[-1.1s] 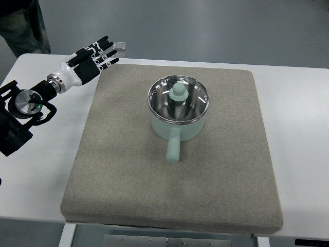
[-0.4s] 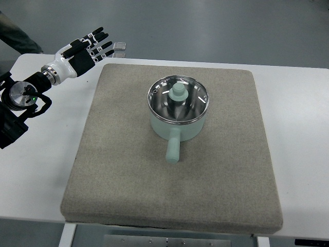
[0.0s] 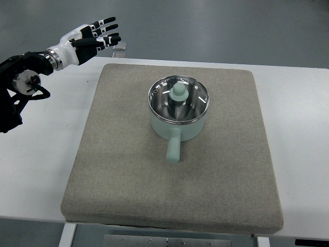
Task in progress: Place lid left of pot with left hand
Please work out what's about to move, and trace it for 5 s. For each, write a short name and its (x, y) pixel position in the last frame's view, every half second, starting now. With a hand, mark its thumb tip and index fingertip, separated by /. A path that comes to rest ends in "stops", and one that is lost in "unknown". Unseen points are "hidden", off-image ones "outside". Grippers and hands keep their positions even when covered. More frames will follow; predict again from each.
glass lid with mint green knob: (178, 99) (178, 99) (178, 99) (178, 99) (178, 99) (178, 99) (178, 99) (178, 99) (178, 98) (180, 96) (179, 90)
white and black five-fingered robot hand: (120, 39)/(115, 19) (147, 55)/(154, 18) (160, 66)/(187, 29) (162, 82)/(194, 53) (163, 98)/(200, 76) (166, 95)/(193, 81) (169, 94)/(190, 84) (172, 93)/(188, 87) (172, 92)/(186, 87) (174, 89)/(187, 84) (174, 84)/(186, 79)

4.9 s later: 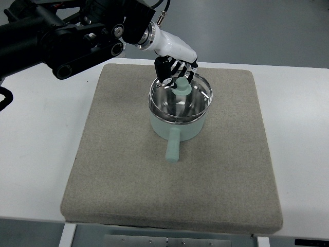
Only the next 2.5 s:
glass lid with mint green knob: (181, 93) (169, 74) (135, 68) (128, 77) (127, 90) (126, 99)
white and black five-fingered robot hand: (176, 87)/(188, 82) (162, 68)/(175, 61) (130, 63)/(140, 56) (127, 72)/(137, 55) (132, 83)/(142, 55) (136, 92)/(147, 55)

